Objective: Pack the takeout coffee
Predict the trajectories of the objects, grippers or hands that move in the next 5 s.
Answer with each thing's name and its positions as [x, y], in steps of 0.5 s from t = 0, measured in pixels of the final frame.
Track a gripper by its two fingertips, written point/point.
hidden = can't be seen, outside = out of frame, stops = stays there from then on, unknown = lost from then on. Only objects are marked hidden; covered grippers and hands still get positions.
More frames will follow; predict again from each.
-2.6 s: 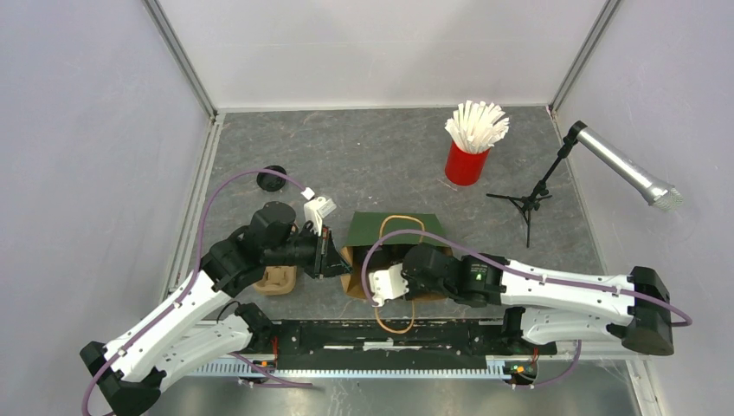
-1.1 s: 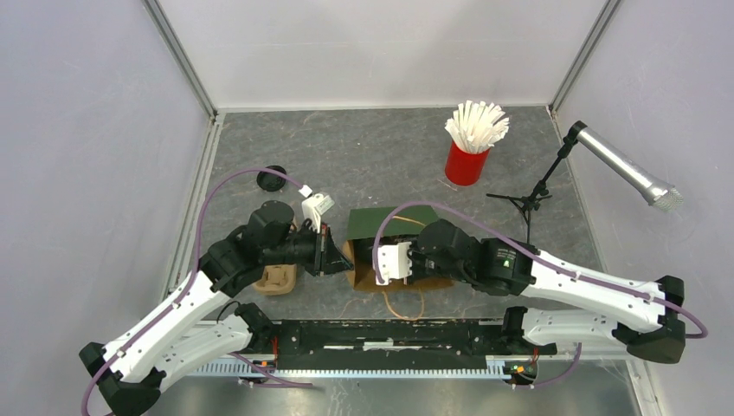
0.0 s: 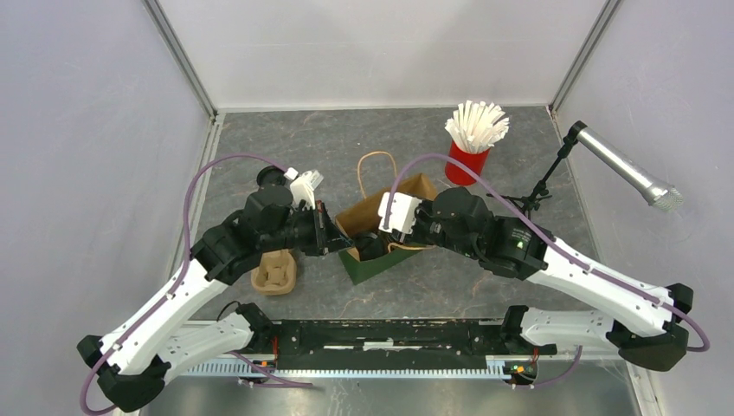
white wrapped straw: [474, 133] [474, 133] [474, 133] [474, 133] [474, 133] [474, 133] [474, 133] [474, 133] [474, 133] [476, 132] [487, 124]
robot's left gripper: [352, 243]/[352, 243] [349, 241]/[351, 241] [336, 222]/[352, 222] [298, 194]/[328, 199] [275, 214]/[304, 220] [283, 214]/[313, 219] [288, 214]/[318, 219] stops
robot's right gripper: [399, 218]/[404, 204] [399, 199]/[412, 180] [407, 179]/[434, 159] [441, 140]/[474, 127] [464, 115]/[483, 108] [462, 123]/[476, 118] [462, 126]/[473, 121] [464, 131]/[468, 129] [462, 129]/[466, 127] [473, 121]/[473, 121] [500, 94]/[500, 94]

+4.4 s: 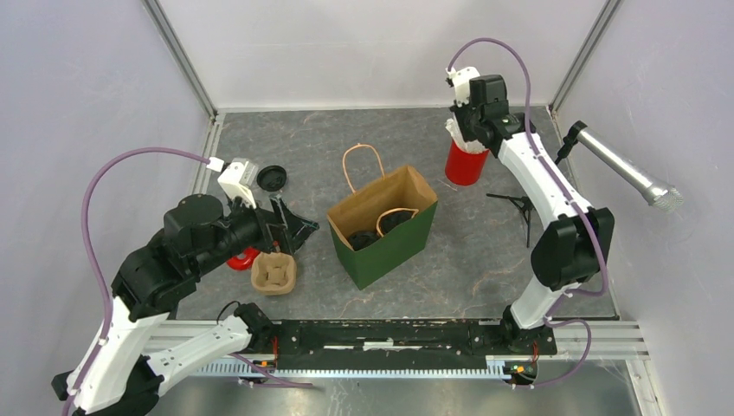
white wrapped straw: [474, 133] [486, 126] [492, 113] [429, 175] [406, 196] [390, 211] [392, 212] stops
robot's right gripper: [469, 126]/[469, 126] [495, 97]/[495, 97] [525, 95]/[525, 95] [461, 149]/[461, 149] [438, 165]/[438, 165] [403, 177]/[403, 177] [397, 179]/[401, 177] [418, 130]/[431, 126] [452, 135]/[466, 128] [464, 137]/[474, 131] [462, 144]/[473, 136]

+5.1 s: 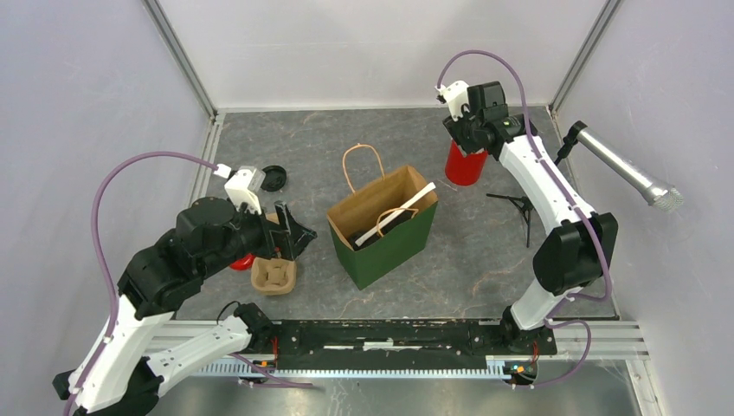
white wrapped straw: hidden hidden [476, 133] [478, 130] [488, 123] [467, 139] [417, 187] [391, 204] [395, 220] stops
robot's left gripper: [284, 227]/[314, 231] [283, 227]/[313, 232] [282, 227]/[313, 232] [282, 227]/[313, 232] [288, 226]/[319, 231] [291, 224]/[323, 228] [292, 222]/[324, 226] [288, 221]/[319, 225] [284, 220]/[316, 224] [284, 209]/[315, 213] [266, 194]/[297, 198]
robot's right gripper: [462, 145]/[474, 137] [464, 145]/[473, 139] [468, 132]/[470, 130] [479, 121]/[480, 120] [526, 105]/[528, 104] [503, 132]/[504, 130] [455, 181]/[456, 179] [426, 179]/[427, 178] [410, 183]/[419, 179] [417, 160]/[441, 149] [465, 159]/[500, 145]

